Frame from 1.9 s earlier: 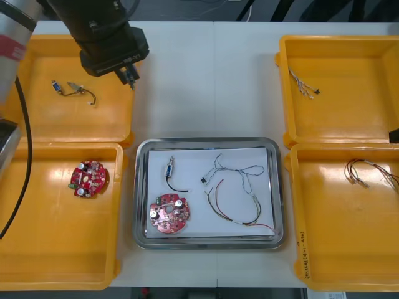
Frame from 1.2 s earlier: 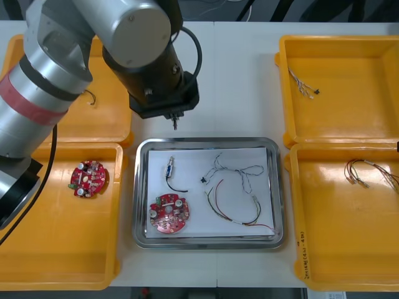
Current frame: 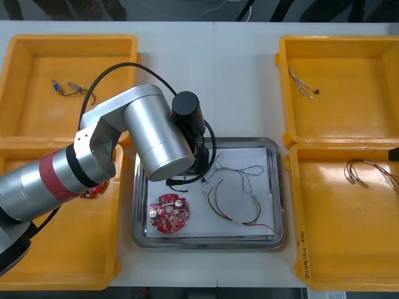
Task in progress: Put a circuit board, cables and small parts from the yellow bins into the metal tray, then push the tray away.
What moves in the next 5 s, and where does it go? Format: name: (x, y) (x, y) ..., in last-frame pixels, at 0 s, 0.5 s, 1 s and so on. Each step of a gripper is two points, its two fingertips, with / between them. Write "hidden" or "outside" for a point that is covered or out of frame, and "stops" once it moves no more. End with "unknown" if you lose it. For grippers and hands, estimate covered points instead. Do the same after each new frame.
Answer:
left gripper: (182, 166)/(190, 165) (182, 169)/(190, 167) (176, 167)/(191, 164) (160, 158)/(182, 154) (129, 138)/(154, 133) (94, 117)/(123, 112) (56, 118)/(87, 115) (25, 135)/(56, 133) (6, 158)/(34, 156) (0, 173)/(22, 171) (0, 175)/(20, 173)
right gripper: (390, 155)/(398, 161) (390, 155)/(398, 161) (390, 155)/(398, 161) (390, 155)/(398, 161) (390, 155)/(398, 161) (390, 156)/(398, 162) (390, 156)/(398, 162) (390, 156)/(398, 162) (390, 156)/(398, 163) (379, 156)/(393, 163) (330, 160)/(356, 167)

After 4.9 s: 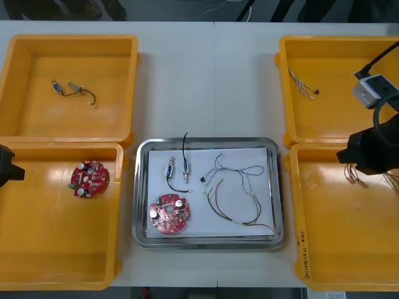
right gripper: (340, 156)/(367, 164) (291, 174)/(315, 182) (258, 188)/(275, 202) (229, 202)/(239, 222) (220, 218)/(224, 240) (215, 225)/(217, 247) (213, 230)/(215, 251) (212, 235)/(214, 256) (212, 239)/(213, 259) (212, 238)/(212, 258) (211, 239)/(211, 255)

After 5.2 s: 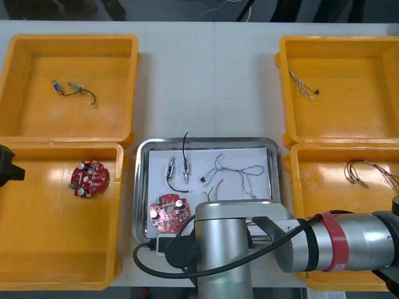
small blue solenoid with black wire: (185, 163) (185, 160) (184, 153) (183, 139) (188, 123) (187, 109) (187, 96) (187, 84) (187, 73) (189, 61) (190, 54)
metal tray lined with paper: (208, 193) (207, 190) (207, 181) (207, 166) (211, 148) (210, 134) (209, 120) (209, 107) (209, 95) (209, 82) (209, 75)
round red circuit board: (169, 214) (169, 210) (168, 202) (170, 188) (174, 170) (174, 154) (173, 139) (173, 126) (174, 113) (175, 99) (175, 91)
small blue solenoid with black wire: (171, 174) (171, 171) (170, 164) (170, 151) (175, 135) (174, 121) (174, 107) (174, 95) (175, 84) (178, 72) (178, 64)
white cable with black connector: (233, 173) (232, 169) (230, 161) (230, 147) (233, 131) (232, 117) (230, 104) (229, 92) (229, 81) (230, 70) (230, 63)
multicolored wire harness: (236, 211) (235, 207) (234, 198) (234, 183) (237, 166) (236, 150) (234, 135) (233, 123) (232, 110) (233, 97) (233, 89)
right gripper: (210, 240)/(211, 254) (209, 241)/(210, 246) (209, 232)/(210, 237) (211, 215)/(211, 220) (213, 195)/(214, 200) (212, 179)/(212, 183) (210, 162)/(211, 167) (210, 148)/(210, 152) (210, 134)/(211, 139) (210, 120)/(210, 124) (210, 111)/(210, 115)

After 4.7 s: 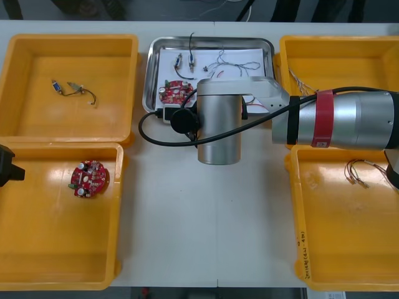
right gripper: (210, 113)/(210, 118) (210, 109)/(210, 113) (209, 109)/(209, 115) (209, 106)/(209, 120) (206, 107)/(205, 124) (204, 113)/(203, 132) (215, 130)/(207, 151) (232, 135)/(238, 154) (277, 129)/(297, 141) (338, 121)/(362, 129) (373, 137)/(394, 144)

